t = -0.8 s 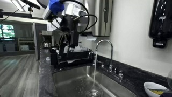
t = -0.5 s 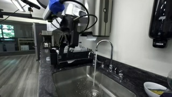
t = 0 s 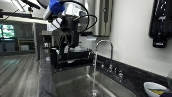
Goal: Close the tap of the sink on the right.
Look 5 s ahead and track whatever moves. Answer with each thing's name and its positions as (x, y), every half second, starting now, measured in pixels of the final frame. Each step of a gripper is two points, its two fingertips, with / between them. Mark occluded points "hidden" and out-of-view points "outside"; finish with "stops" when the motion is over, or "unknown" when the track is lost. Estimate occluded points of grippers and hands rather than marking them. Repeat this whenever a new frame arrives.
chrome tap handle: (119, 73) (119, 73) (119, 73) (119, 73) (119, 73) (119, 73) (119, 73) (119, 73) (120, 73) (121, 73) (123, 73)
black two-finger gripper: (61, 56)/(72, 52) (71, 55)/(84, 55) (79, 58)/(91, 58) (87, 61)/(99, 62) (92, 63)/(104, 64) (95, 64)/(107, 67) (99, 67)/(112, 70) (104, 69)/(116, 72) (105, 70)/(118, 73) (108, 71)/(121, 74) (112, 72)/(125, 75)

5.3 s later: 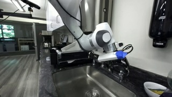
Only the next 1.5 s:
black two-finger gripper: (114, 72)/(127, 75) (115, 72)/(128, 75) (111, 74)/(125, 77) (91, 74)/(105, 77)

